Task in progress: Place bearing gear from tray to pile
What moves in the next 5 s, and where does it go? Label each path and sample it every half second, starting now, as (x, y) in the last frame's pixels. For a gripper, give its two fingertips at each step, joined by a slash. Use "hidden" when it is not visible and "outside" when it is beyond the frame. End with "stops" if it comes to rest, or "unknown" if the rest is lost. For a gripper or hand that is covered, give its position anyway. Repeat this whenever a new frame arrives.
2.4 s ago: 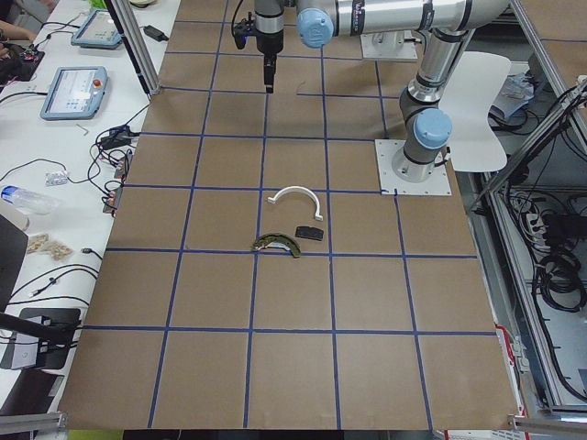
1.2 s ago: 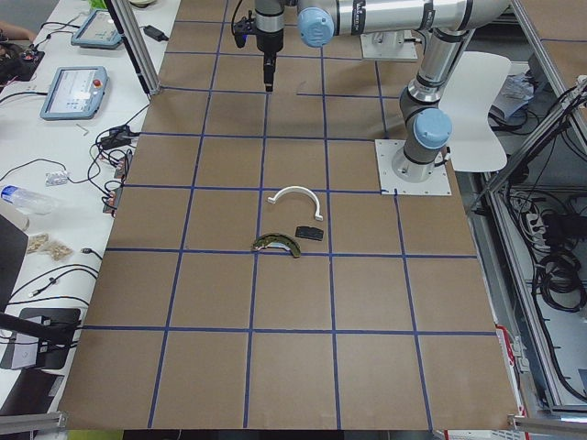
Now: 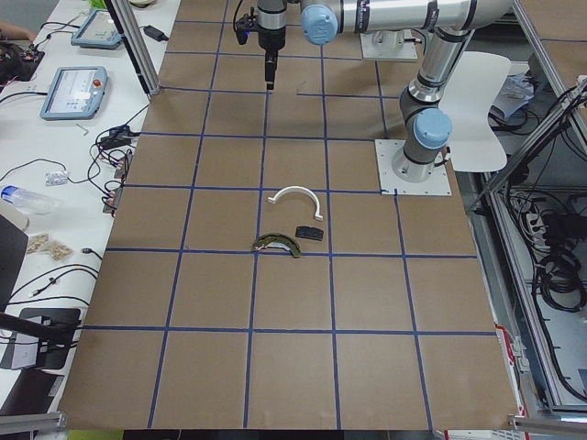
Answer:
robot's left gripper: (271, 90)/(273, 73) (270, 91)/(272, 73) (271, 91)/(273, 74) (271, 92)/(273, 75) (272, 94)/(273, 76) (271, 97)/(272, 80) (272, 98)/(273, 81) (262, 102)/(264, 85) (254, 100)/(256, 83) (257, 95)/(257, 79) (260, 100)/(261, 85)
robot's right gripper: outside outside outside outside (265, 38)/(266, 34) (269, 82)/(271, 78) (271, 93)/(276, 87) (264, 76)/(271, 66) (258, 22)/(265, 12) outside outside

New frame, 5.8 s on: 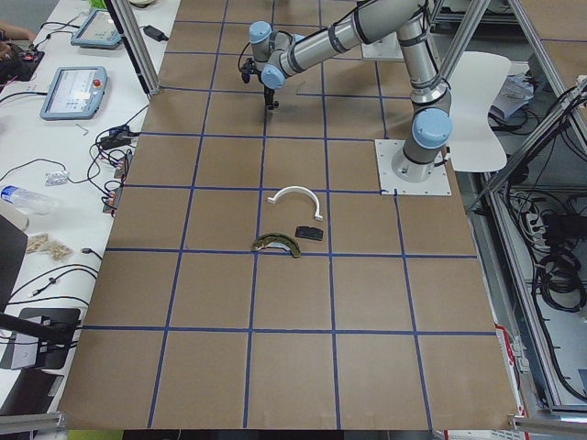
small black bearing gear: (276, 104) (276, 104) (276, 104) (268, 115) (257, 130) (246, 144) (254, 168) (270, 195) (280, 209) (284, 212) (284, 213)
small black bearing gear: hidden hidden hidden hidden hidden hidden hidden (259, 34) (261, 52) (267, 86) hidden
robot's left gripper: (272, 109)/(273, 94) (275, 110)/(276, 98) (277, 108)/(278, 102) (274, 106)/(274, 102) (256, 111)/(256, 107) (245, 139)/(246, 134) (256, 181)/(257, 175) (274, 207)/(275, 201) (284, 210)/(285, 205) (284, 213)/(286, 204) (276, 215)/(281, 193)
robot's right gripper: outside outside outside outside outside outside outside (263, 8)/(264, 5) (259, 65)/(262, 63) (269, 92)/(272, 90) (257, 86)/(267, 80)

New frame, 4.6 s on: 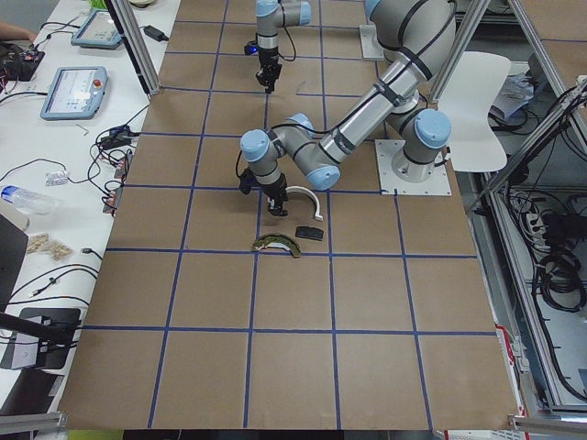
robot's left gripper: (284, 214)/(286, 203) (273, 213)/(278, 192) (250, 183)/(256, 162) (245, 129)/(248, 111) (258, 98)/(259, 82) (267, 100)/(266, 85) (267, 103)/(267, 88) (271, 107)/(271, 92) (273, 108)/(272, 97) stops
robot's right gripper: (269, 93)/(273, 91) (253, 81)/(264, 74) (238, 17)/(251, 9) outside outside outside outside outside outside stops

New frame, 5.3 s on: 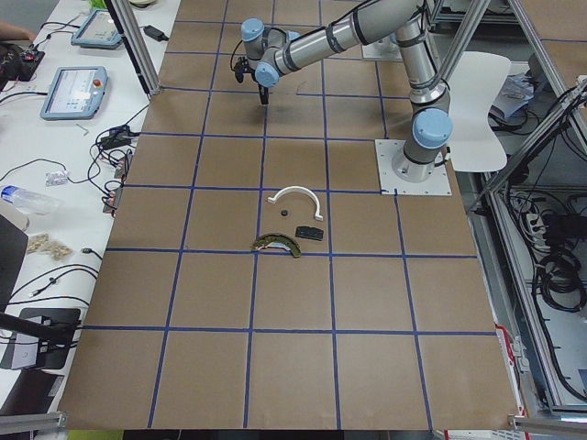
small black bearing gear: hidden hidden (243, 139) (250, 176) (257, 213) (263, 221) (269, 223) (275, 225) (282, 222) stops
robot's left gripper: (267, 105)/(267, 99) (252, 111)/(252, 106) (245, 144)/(246, 138) (255, 187)/(257, 180) (266, 213)/(269, 206) (276, 221)/(278, 213) (282, 221)/(284, 214) (283, 222)/(285, 215) (284, 223)/(286, 215) (282, 225)/(286, 210) (267, 212)/(273, 193)

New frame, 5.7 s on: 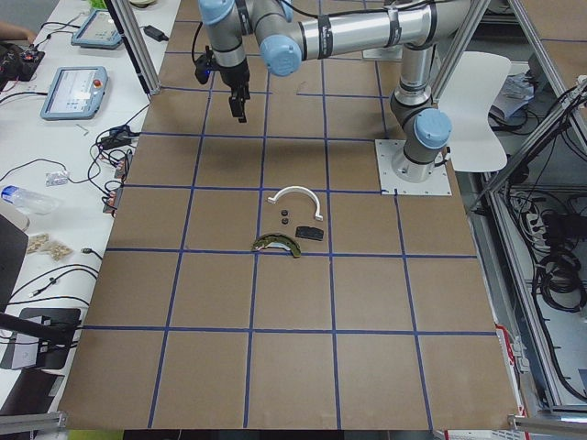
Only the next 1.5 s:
robot's left gripper: (244, 120)/(247, 99) (256, 76)/(259, 57) (276, 78)/(278, 59) (281, 86)/(283, 68)

